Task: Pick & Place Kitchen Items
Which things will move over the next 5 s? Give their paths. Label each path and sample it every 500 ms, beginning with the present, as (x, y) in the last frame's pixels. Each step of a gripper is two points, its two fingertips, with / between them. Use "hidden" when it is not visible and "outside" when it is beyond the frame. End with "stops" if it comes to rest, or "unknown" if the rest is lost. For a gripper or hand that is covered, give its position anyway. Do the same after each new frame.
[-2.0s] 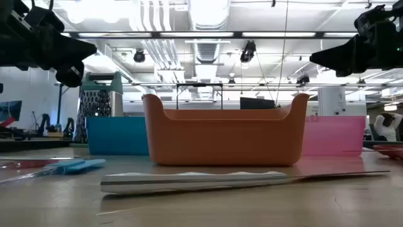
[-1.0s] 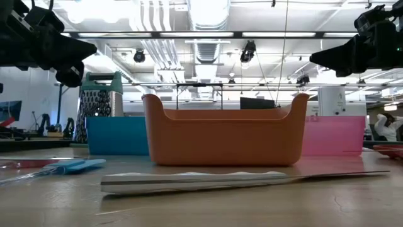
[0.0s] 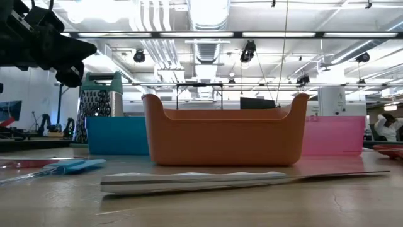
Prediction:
yellow utensil with clear handle: hidden hidden hidden hidden hidden hidden hidden hidden (323, 114) (309, 63) (278, 52)
robot's right gripper: outside (322, 15)/(322, 16) (340, 52)/(341, 52) (336, 96)/(343, 97) (326, 123)/(336, 124) (328, 138)/(338, 138) (329, 148)/(339, 147) (333, 148)/(334, 148) (319, 124)/(319, 124) (295, 61)/(295, 61) (264, 50)/(264, 50)

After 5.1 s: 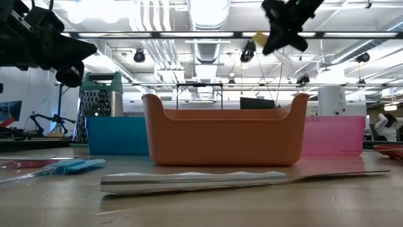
robot's right gripper: (263, 59)/(263, 59) (267, 99)/(267, 99) (272, 119)/(272, 119) (278, 141)/(278, 141) (283, 147)/(283, 147) (273, 138)/(275, 139) (250, 98)/(250, 100) (250, 91)/(247, 92) (251, 115)/(247, 115) (241, 129)/(238, 129) (237, 132)/(235, 132)

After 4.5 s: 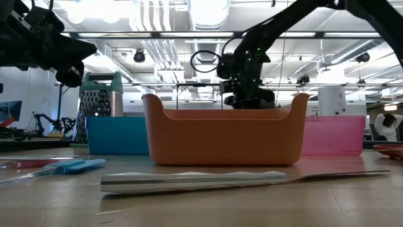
knife with green handle: hidden hidden hidden hidden hidden (244, 100) (233, 70) (218, 31) (206, 37) (202, 74) (220, 101)
orange plastic bin: (225, 135) (225, 135) (225, 135) (225, 135) (225, 135) (225, 135) (225, 135) (225, 135) (225, 135) (231, 135) (246, 135)
robot's right gripper: (241, 129)/(238, 129) (237, 132)/(235, 132) (240, 135)/(237, 135) (241, 142)/(237, 142) (240, 142)/(240, 142) (235, 121)/(234, 121) (205, 60)/(205, 60) (186, 6)/(186, 6) (159, 4)/(159, 5) (172, 67)/(171, 68) (192, 107)/(192, 107)

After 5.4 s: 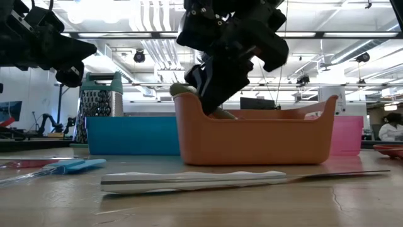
robot's left gripper: (96, 55)/(95, 53) (96, 55)/(95, 53) (96, 55)/(95, 53) (96, 56)/(95, 54) (99, 34)/(98, 32) (102, 36)/(101, 34) (105, 41)/(104, 39) (105, 43)/(104, 41) (105, 45)/(105, 43) stops
robot's right gripper: (196, 109)/(193, 110) (179, 51)/(176, 59) outside outside (281, 22)/(282, 24) (256, 77)/(257, 79) (251, 120)/(251, 121) (234, 126)/(235, 128) (225, 131)/(226, 132) (227, 142)/(228, 141) (226, 114)/(226, 114)

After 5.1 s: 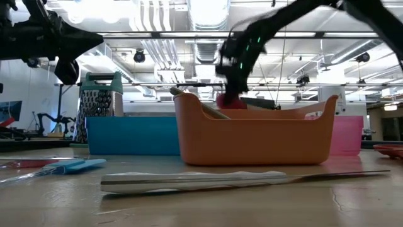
red spoon with metal shaft: (251, 109) (237, 18) (219, 1) (213, 1) (206, 1) (189, 1) (191, 1) (204, 1) (207, 1) (204, 1) (202, 1)
robot's left gripper: (105, 44)/(105, 42) (102, 18)/(102, 16) outside outside outside outside outside outside outside outside outside
robot's right gripper: (222, 97)/(222, 98) outside outside outside outside outside outside outside outside outside outside

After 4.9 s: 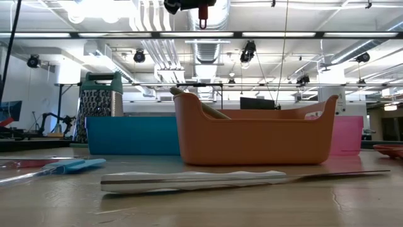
red spoon with metal shaft: (203, 1) (196, 1) (156, 2) (148, 2) (148, 52) (113, 88) (129, 102) (141, 115) (137, 124) stops
robot's left gripper: outside outside (163, 4)/(162, 2) (118, 34)/(117, 32) (93, 66)/(92, 65) (53, 86)/(51, 84) (73, 108)/(72, 107) (91, 116)/(90, 115) (85, 118)/(81, 114) (81, 102)/(77, 93) (100, 52)/(98, 36)
robot's right gripper: outside outside outside outside outside/(268, 7) (263, 18)/(267, 26) (261, 19)/(265, 28) (260, 20)/(265, 28) (260, 20)/(265, 28) (260, 19)/(265, 28) (256, 16)/(261, 25)

